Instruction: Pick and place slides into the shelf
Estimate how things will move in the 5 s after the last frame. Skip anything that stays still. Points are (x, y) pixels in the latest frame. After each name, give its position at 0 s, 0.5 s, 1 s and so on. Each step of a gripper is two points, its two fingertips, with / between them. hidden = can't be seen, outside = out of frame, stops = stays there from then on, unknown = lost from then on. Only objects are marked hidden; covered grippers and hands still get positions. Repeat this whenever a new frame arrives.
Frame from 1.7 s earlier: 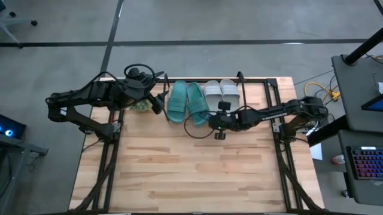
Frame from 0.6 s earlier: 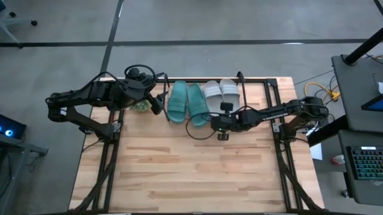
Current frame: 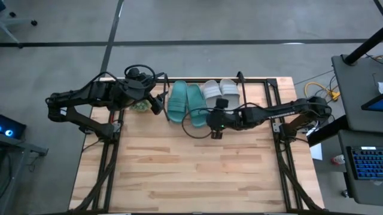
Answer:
robot's left gripper: (159, 79)/(167, 90) (158, 80)/(166, 91) (158, 80)/(166, 91) (158, 80)/(167, 91) (159, 81)/(167, 92) (159, 81)/(167, 92) (160, 82)/(167, 93) (160, 82)/(167, 94) (170, 84)/(176, 97) (158, 97)/(158, 98) (152, 105)/(152, 105)
robot's right gripper: (208, 119)/(209, 112) (201, 119)/(201, 113) (201, 116)/(200, 112) (200, 112)/(200, 109) (198, 111)/(198, 111) (197, 113)/(198, 113) (200, 116)/(200, 110) (194, 115)/(197, 106) (198, 118)/(198, 110) (227, 114)/(228, 108) (228, 113)/(229, 108)

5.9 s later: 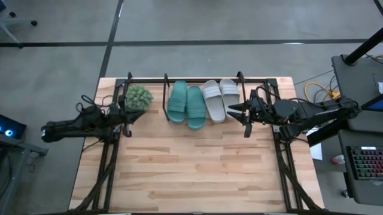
robot's left gripper: (147, 112)/(147, 112) (152, 120)/(152, 120) (152, 123)/(152, 123) stops
robot's right gripper: (227, 112)/(228, 107) (227, 111)/(228, 107) (225, 115)/(225, 114) (240, 118)/(240, 118) (241, 116)/(241, 116) (252, 115)/(252, 115) (248, 129)/(248, 129) (244, 136)/(244, 136) (243, 131)/(243, 131) stops

